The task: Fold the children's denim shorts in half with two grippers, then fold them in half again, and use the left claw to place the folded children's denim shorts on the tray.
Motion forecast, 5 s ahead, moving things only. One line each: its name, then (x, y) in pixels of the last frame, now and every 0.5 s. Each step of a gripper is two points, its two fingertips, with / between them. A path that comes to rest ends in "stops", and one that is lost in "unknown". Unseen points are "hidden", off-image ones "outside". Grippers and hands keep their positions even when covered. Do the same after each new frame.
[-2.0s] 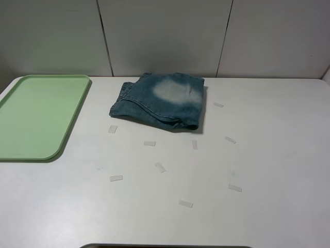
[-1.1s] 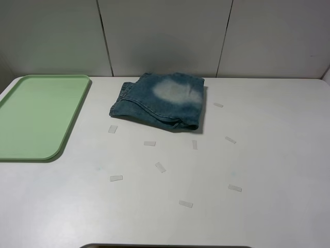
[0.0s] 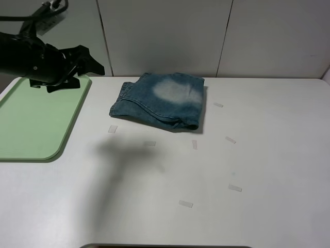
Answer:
folded blue denim shorts: (163, 101) (163, 101) (164, 101) (172, 100) (174, 99) (169, 96) (158, 102) (129, 108) (89, 110) (53, 112) (33, 114)
left gripper: (104, 71)/(80, 84) (124, 81)/(104, 96) (141, 93)/(122, 107) (149, 96)/(133, 106) (143, 95)/(140, 99) (140, 75)/(137, 79) (130, 83)/(127, 86) (100, 89)/(97, 92) (59, 87)/(55, 89) (26, 85)/(21, 87) outside

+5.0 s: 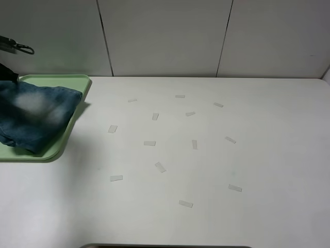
folded blue denim shorts: (33, 114) (31, 115) (32, 122) stops

